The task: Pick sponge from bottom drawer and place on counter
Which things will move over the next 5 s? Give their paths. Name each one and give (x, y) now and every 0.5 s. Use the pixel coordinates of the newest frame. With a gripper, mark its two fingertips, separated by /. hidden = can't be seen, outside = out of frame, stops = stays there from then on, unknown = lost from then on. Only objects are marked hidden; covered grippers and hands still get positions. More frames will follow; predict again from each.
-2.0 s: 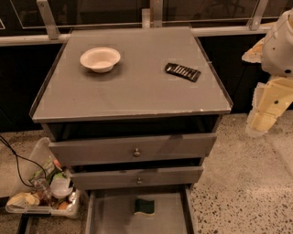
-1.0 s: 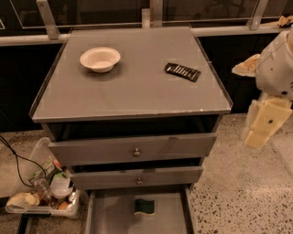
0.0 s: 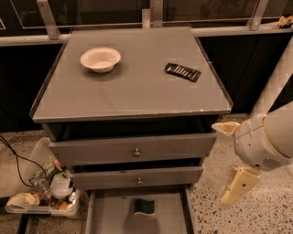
robot gripper: (212, 126)/(223, 205) (205, 139)/(211, 212) (197, 152)/(199, 220) (191, 163)/(189, 226) (187, 168)/(185, 229) (184, 169)/(182, 229) (184, 172)/(181, 227) (182, 178)/(181, 229) (179, 181)/(178, 230) (177, 183)/(175, 230) (175, 185)/(172, 230)

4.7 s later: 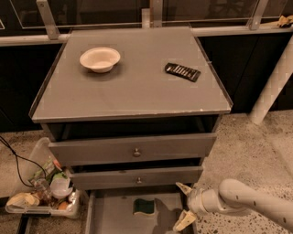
robot gripper: (176, 183)/(174, 230) (174, 186)/(171, 231) (169, 190)/(167, 231) (168, 190)/(165, 231) (164, 190)/(159, 230) (159, 191)/(152, 229) (156, 192)/(148, 229) (153, 192)/(146, 228) (152, 192)/(144, 227) (148, 197)/(143, 220) (147, 199)/(143, 216)

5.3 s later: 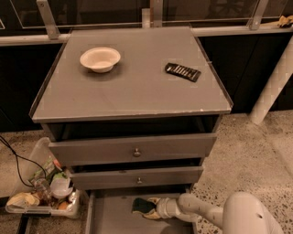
green and yellow sponge: (143, 207) (146, 209) (152, 214) (164, 214) (176, 207) (186, 196) (190, 187) (192, 182) (193, 178) (194, 169) (194, 154)
robot gripper: (147, 200)/(143, 216) (150, 202)/(147, 219) (156, 207)/(153, 224) (167, 206)/(165, 224) (179, 199)/(177, 219) (189, 187)/(187, 208) (193, 178)/(193, 199) (194, 173)/(195, 195) (196, 168)/(198, 191) (196, 159)/(199, 183) (196, 142)/(200, 168)

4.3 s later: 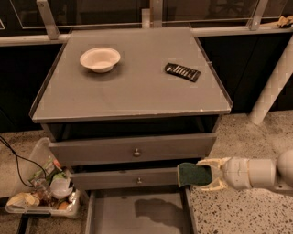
green and yellow sponge: (195, 175) (194, 159) (194, 144) (190, 128) (176, 108) (170, 104) (166, 101) (164, 97) (165, 90) (167, 86) (164, 84)
robot gripper: (196, 164)/(199, 188) (196, 148)/(200, 173) (195, 131)/(201, 158) (191, 114)/(198, 143) (176, 91)/(186, 121) (170, 87)/(181, 116) (168, 86)/(175, 116) (168, 83)/(169, 114) (170, 78)/(169, 107) (173, 74)/(171, 103) (170, 72)/(168, 101)

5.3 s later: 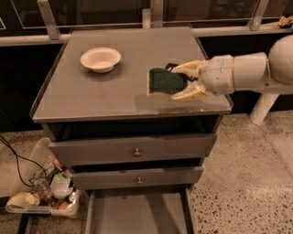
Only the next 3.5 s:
green and yellow sponge: (167, 82) (162, 70) (151, 59) (142, 54) (143, 56) stops
robot gripper: (172, 70)/(172, 98) (167, 58)/(167, 82) (156, 48)/(156, 70) (147, 43)/(147, 64) (148, 45)/(148, 66) (147, 48)/(147, 69) stops

